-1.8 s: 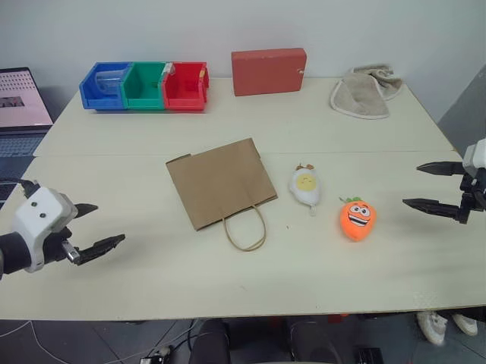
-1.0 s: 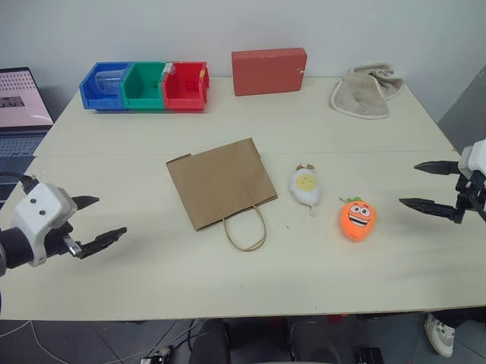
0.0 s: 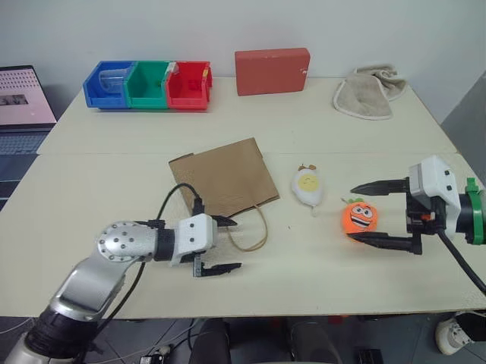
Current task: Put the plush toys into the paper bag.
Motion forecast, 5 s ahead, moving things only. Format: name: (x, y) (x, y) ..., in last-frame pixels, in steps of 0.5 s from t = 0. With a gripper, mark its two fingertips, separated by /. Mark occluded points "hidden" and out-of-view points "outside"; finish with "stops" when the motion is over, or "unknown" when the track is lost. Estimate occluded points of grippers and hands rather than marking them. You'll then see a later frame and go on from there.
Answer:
brown paper bag: (225, 184) (229, 182) (229, 178) (233, 173) (235, 171) (232, 167) (230, 160) (232, 157) (236, 157) stops
left gripper: (238, 224)/(242, 265) (253, 223)/(255, 248) (254, 212)/(255, 221) (256, 188)/(257, 191) (258, 173)/(259, 176) (247, 135)/(247, 138) (231, 86)/(231, 89) (236, 101)/(237, 104) (248, 133)/(249, 136) (253, 140)/(253, 143) (253, 138)/(253, 141)
right gripper: (350, 191)/(347, 235) (340, 213)/(338, 260) (318, 222)/(314, 248) (274, 210)/(270, 219) (248, 196)/(246, 199) (241, 196)/(239, 199) (237, 197)/(235, 200) (234, 186)/(232, 190) (279, 177)/(271, 201) (312, 179)/(304, 209) (319, 177)/(315, 191)

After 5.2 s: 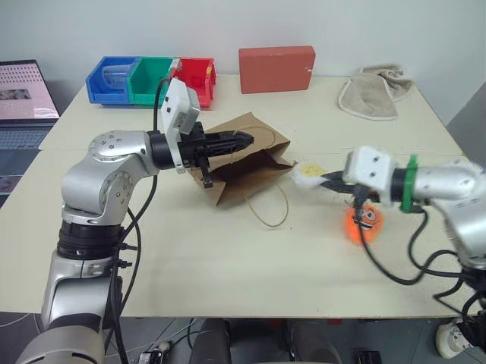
white egg plush toy: (310, 176) (255, 171) (232, 178) (237, 177) (233, 177) (232, 178) (232, 179) (232, 180) (232, 183) (230, 180) (228, 180)
orange carrot plush toy: (363, 223) (360, 222) (362, 223) (368, 225) (364, 224) (356, 221) (327, 207) (269, 177) (251, 163) stops
left gripper: (254, 137)/(254, 140) (255, 128)/(256, 131) (258, 129)/(259, 132) (261, 131)/(261, 134) (259, 134)/(259, 137) (258, 134)/(258, 137) (257, 133)/(257, 136) (254, 130)/(254, 133) (257, 130)/(257, 133) (257, 121)/(257, 124) (254, 120)/(254, 123)
right gripper: (321, 176)/(320, 184) (265, 169)/(263, 177) (245, 161)/(234, 177) (304, 169)/(297, 210) (375, 219)/(370, 250) (372, 216)/(369, 228) (342, 204)/(341, 209) (286, 173)/(283, 180) (263, 152)/(263, 165) (311, 170)/(298, 195) (296, 196)/(289, 204)

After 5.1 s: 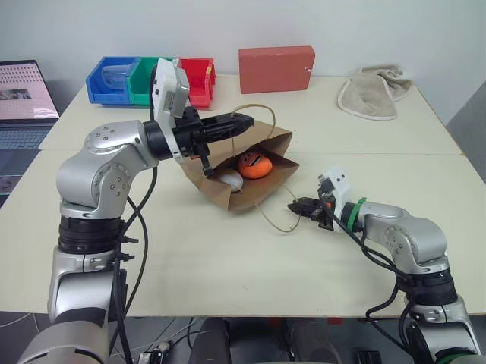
brown paper bag: (241, 164) (266, 152) (274, 163) (274, 163) (276, 163) (282, 163) (283, 165) (281, 167) (280, 167) (279, 168) (280, 171)
white egg plush toy: (228, 180) (252, 171) hidden (262, 174) (263, 175) (270, 178) (275, 179) (276, 181) (274, 181) hidden hidden
orange carrot plush toy: (254, 165) (283, 157) hidden hidden hidden (295, 167) (298, 167) (296, 166) (295, 165) hidden hidden
left gripper: (254, 120)/(254, 123) (249, 89)/(249, 93) (254, 104)/(258, 112) (222, 122)/(240, 150) (231, 153)/(246, 181) (240, 161)/(257, 190) (248, 162)/(269, 191) (250, 165)/(270, 195) (245, 167)/(265, 195) (250, 166)/(268, 194) (259, 166)/(274, 189)
right gripper: (293, 201)/(288, 206) (313, 136)/(313, 140) (320, 130)/(318, 136) (355, 126)/(341, 148) (346, 152)/(335, 188) (336, 161)/(327, 198) (328, 165)/(319, 202) (321, 167)/(310, 203) (312, 168)/(296, 201) (295, 164)/(277, 194) (291, 163)/(271, 191)

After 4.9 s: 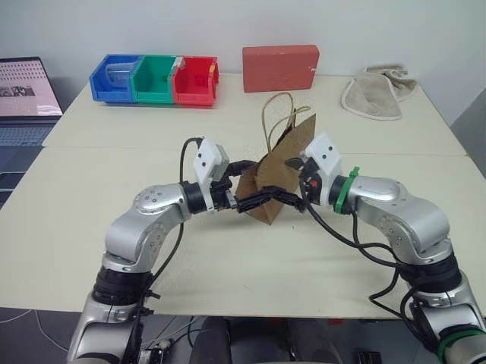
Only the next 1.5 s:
brown paper bag: (278, 171) (286, 171) (289, 174) (314, 196)
left gripper: (257, 165)/(274, 192) (266, 172)/(272, 179) (260, 173)/(263, 175) (277, 184)/(280, 188)
right gripper: (285, 162)/(264, 188) (315, 166)/(298, 201) (338, 160)/(321, 200) (383, 171)/(361, 213)

